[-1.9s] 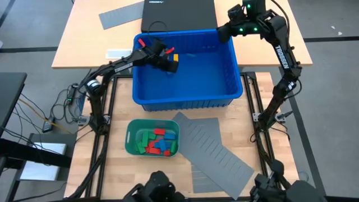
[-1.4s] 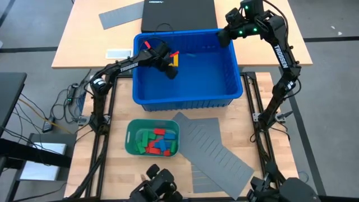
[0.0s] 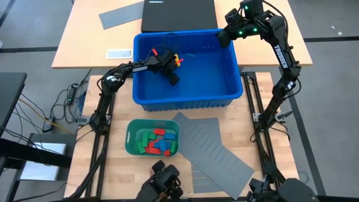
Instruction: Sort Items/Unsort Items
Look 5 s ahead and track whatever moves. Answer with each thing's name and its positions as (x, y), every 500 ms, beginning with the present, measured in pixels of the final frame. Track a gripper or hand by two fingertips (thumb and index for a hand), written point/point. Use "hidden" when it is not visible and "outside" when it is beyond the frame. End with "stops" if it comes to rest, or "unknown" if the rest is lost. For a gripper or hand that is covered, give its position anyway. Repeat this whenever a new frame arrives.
blue block: hidden hidden hidden (161, 116) (169, 132) stops
yellow cube: hidden hidden hidden (172, 63) (172, 63) (172, 63) (172, 62) (174, 61) (176, 65) (174, 76) (156, 102)
hand on the left: (165, 185)/(154, 173) outside outside outside outside outside (167, 181)/(149, 166) (168, 179)/(150, 165) outside outside outside
robot's left gripper: (170, 72)/(174, 78) (175, 67)/(177, 70) (163, 94)/(164, 96) (161, 117)/(161, 119) (161, 100)/(164, 106) (166, 67)/(169, 69) (168, 63)/(173, 67) (167, 66)/(173, 70) (169, 69)/(171, 72) (168, 80)/(170, 82) (152, 101)/(153, 104)

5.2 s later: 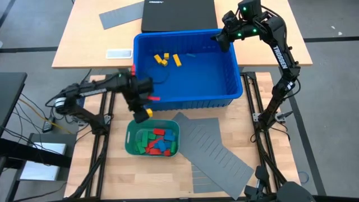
yellow cube: (149, 113) (148, 121) (149, 130) stops
hand on the left: outside outside outside outside (160, 189)/(145, 172) (163, 182)/(146, 166) (165, 175)/(148, 159) (166, 177)/(151, 160) (167, 191)/(151, 175) outside outside
robot's left gripper: (141, 115)/(143, 118) (142, 123)/(143, 128) (143, 121)/(144, 130) (163, 72)/(164, 73) (172, 53)/(173, 54) (164, 60)/(168, 64) (164, 60)/(169, 65) (166, 65)/(170, 69) (168, 70)/(170, 74) (165, 79)/(167, 83) (145, 109)/(147, 113)
robot's right gripper: (211, 38)/(211, 38) (211, 38)/(211, 38) (211, 38)/(211, 38) (211, 37)/(211, 37) (209, 39)/(209, 39) (206, 42)/(207, 42) (205, 45)/(205, 45) (205, 45)/(205, 45) (204, 44)/(204, 44) stops

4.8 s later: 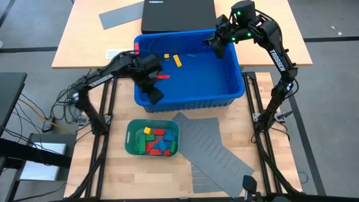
yellow rectangular block: hidden (158, 61) (158, 61) (158, 61) (158, 61) (158, 61) (158, 61) (159, 62) (169, 71) (174, 78) hidden
hand on the left: outside outside outside outside outside (161, 181)/(138, 170) (159, 174)/(137, 164) (160, 176)/(140, 164) (168, 190)/(149, 170) (171, 192)/(155, 173) (175, 195)/(162, 174)
robot's left gripper: (156, 95)/(159, 99) (140, 124)/(142, 128) (142, 127)/(145, 134) (155, 78)/(158, 79) (164, 56)/(168, 57) (157, 60)/(163, 62) (155, 59)/(162, 60) (155, 61)/(161, 62) (167, 68)/(173, 72) (172, 67)/(177, 71) (175, 77)/(178, 83)

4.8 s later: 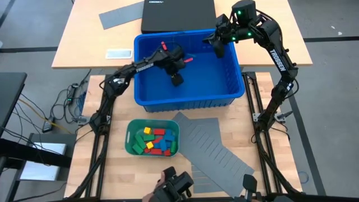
yellow rectangular block: hidden hidden hidden (175, 79) (175, 79) (174, 80) (174, 80) (174, 80) (171, 77) (167, 82) (159, 104)
hand on the left: (175, 195)/(162, 173) (175, 195)/(162, 174) (176, 195)/(165, 173) (178, 195)/(167, 174) (177, 197)/(165, 176) (173, 199)/(156, 183) (173, 199)/(154, 185) (172, 197)/(155, 182) outside outside outside
robot's left gripper: (175, 73)/(178, 79) (174, 77)/(177, 83) (175, 77)/(179, 84) (176, 76)/(179, 83) (176, 78)/(180, 85) (167, 79)/(170, 86) (171, 77)/(179, 80) (171, 80)/(178, 82) (175, 76)/(179, 77) (166, 81)/(169, 83) (152, 109)/(154, 113)

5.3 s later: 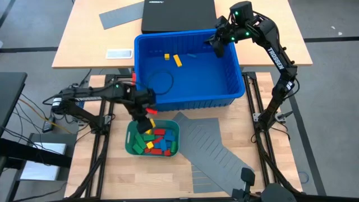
yellow cube: (150, 145) (149, 152) stops
yellow rectangular block: (151, 123) (149, 139) (148, 144) stops
hand on the right: outside outside (228, 191)/(236, 172) (215, 180)/(223, 159) (208, 171)/(216, 152) (204, 168)/(212, 150) (206, 167)/(214, 149) (206, 161)/(216, 144) (207, 163)/(217, 145) (208, 165)/(219, 145) (213, 164)/(222, 144)
robot's left gripper: (148, 124)/(149, 128) (142, 128)/(145, 136) (145, 106)/(146, 109) (148, 84)/(148, 84) (147, 83)/(147, 83) stops
robot's right gripper: (204, 42)/(204, 42) (202, 41)/(202, 41) (198, 48)/(198, 48) (191, 49)/(193, 46) (190, 58)/(193, 54) (189, 61)/(192, 57) (189, 60)/(189, 60) (189, 51)/(191, 50) (190, 62)/(190, 62) (188, 53)/(189, 52) (190, 58)/(192, 54)

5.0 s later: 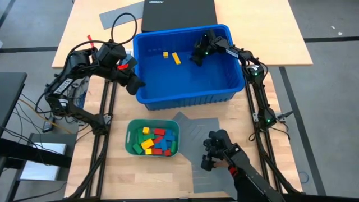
blue block: (194, 58) (195, 61) (192, 66) hidden hidden hidden (171, 83) (170, 85) (170, 85) hidden (170, 85)
hand on the right: (213, 164)/(222, 144) (213, 171)/(222, 148) (213, 176)/(221, 151) (207, 182)/(214, 158) (207, 182)/(214, 159) (206, 184)/(213, 162) (206, 189)/(213, 162) outside outside outside outside
robot's left gripper: (145, 84)/(145, 85) (145, 85)/(145, 85) (145, 85)/(145, 85) (145, 86)/(145, 86) (145, 87)/(145, 87) (145, 87)/(145, 87) (149, 73)/(149, 73) (144, 63)/(144, 63) (142, 61)/(142, 61) (142, 62)/(143, 62) (157, 68)/(157, 68)
robot's right gripper: (190, 58)/(192, 54) (192, 62)/(194, 59) (192, 60)/(194, 57) (188, 68)/(193, 61) (190, 70)/(195, 64) (189, 70)/(194, 65) (183, 62)/(185, 58) (171, 79)/(178, 75) (164, 86)/(172, 83) (163, 89)/(170, 86) (197, 52)/(199, 51)

